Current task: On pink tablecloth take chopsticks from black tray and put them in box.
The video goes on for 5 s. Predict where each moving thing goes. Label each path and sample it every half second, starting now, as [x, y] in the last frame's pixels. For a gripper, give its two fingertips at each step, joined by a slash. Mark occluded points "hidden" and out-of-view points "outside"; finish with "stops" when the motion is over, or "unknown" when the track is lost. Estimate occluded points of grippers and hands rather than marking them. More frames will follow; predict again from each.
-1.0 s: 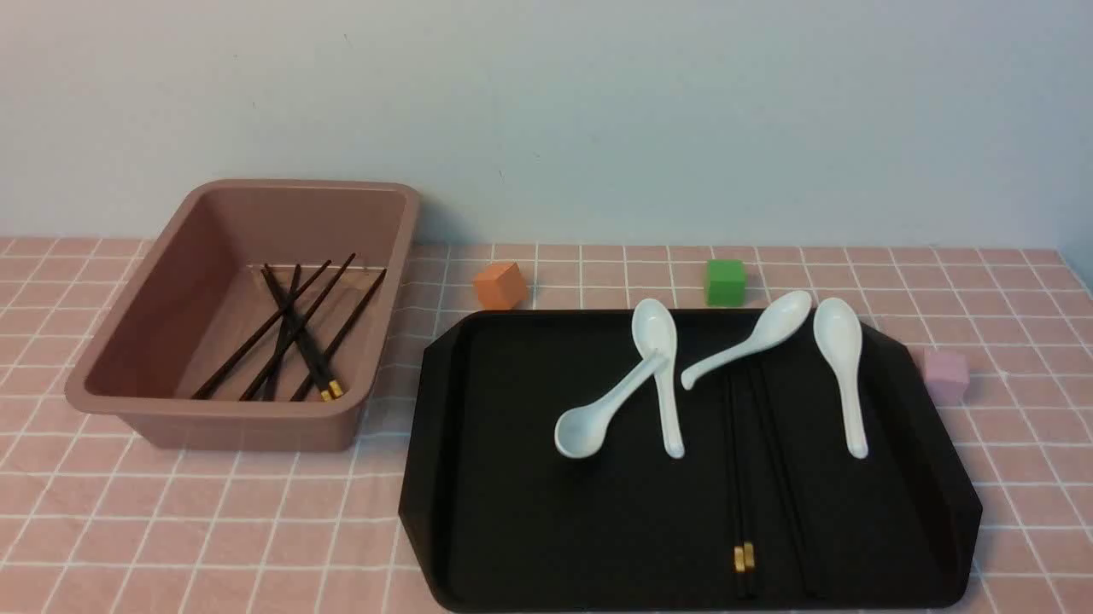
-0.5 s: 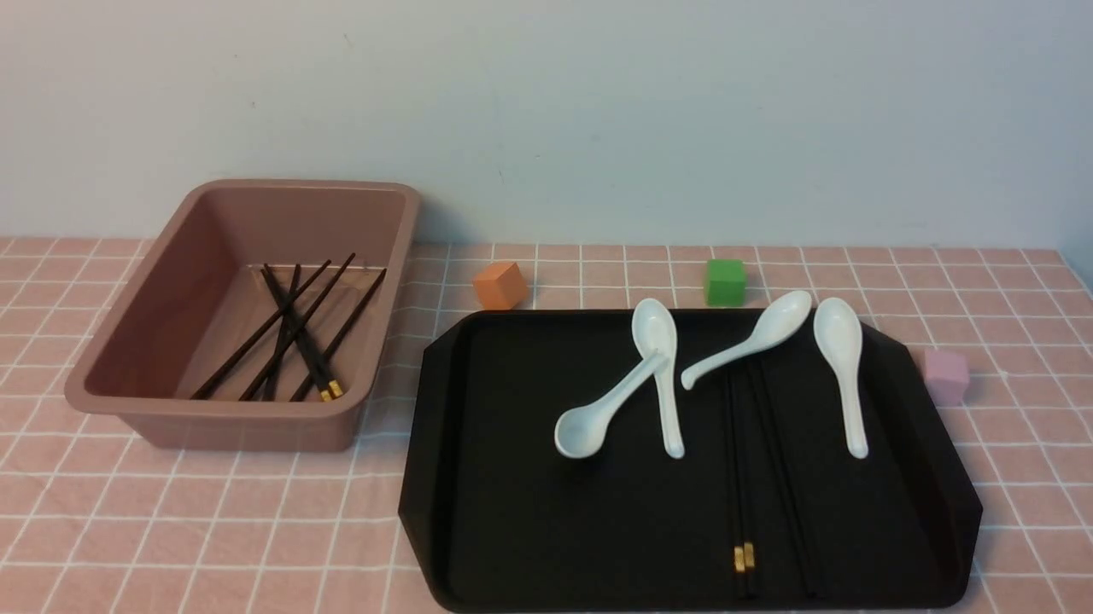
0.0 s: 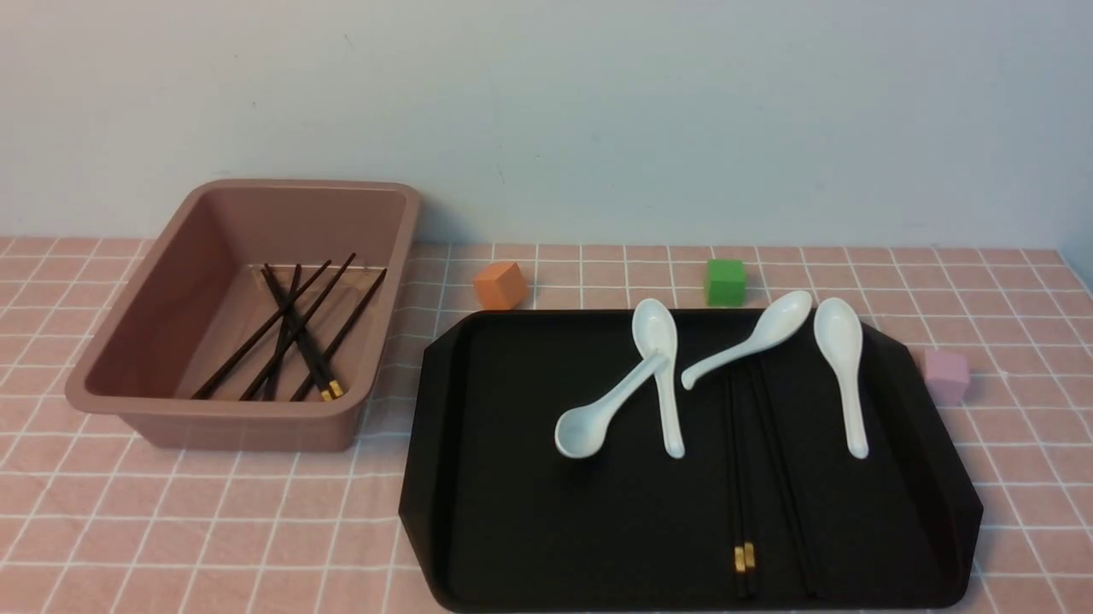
black chopsticks: [782, 476] [782, 476] [782, 476] [782, 476] [782, 476] [782, 476] [794, 476] [847, 450] [763, 351] [465, 258] [310, 256]
white soup spoon: [753, 338] [753, 338] [753, 338] [753, 338] [753, 338] [753, 338] [756, 340] [790, 365] [819, 382] hidden hidden
robot's right gripper: outside outside outside [908, 529]/[913, 528] [781, 507]/[825, 503] [766, 505]/[810, 502] [783, 505]/[798, 504] [845, 478]/[862, 476] [838, 420]/[856, 419] [433, 277]/[450, 275] [266, 267]/[286, 268]

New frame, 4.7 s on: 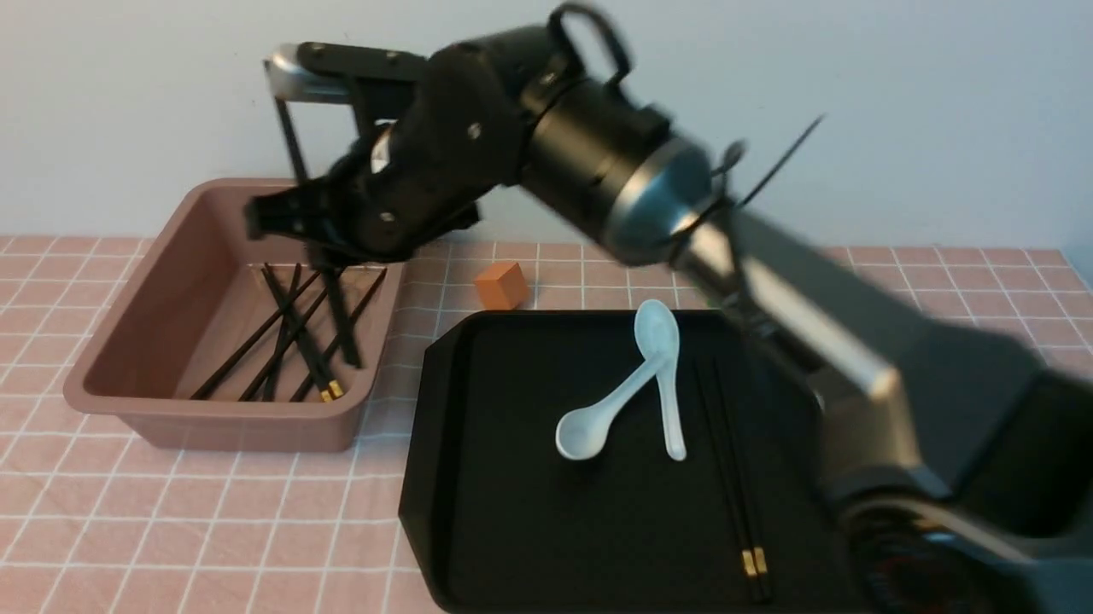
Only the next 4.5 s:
black chopsticks: [318, 232] [304, 271] [291, 311] stops
robot's right gripper: [328, 263]/[345, 262] [255, 275]/[304, 277] [342, 152]/[371, 144] [588, 165]/[589, 165] [750, 247]/[751, 246] outside outside outside stops

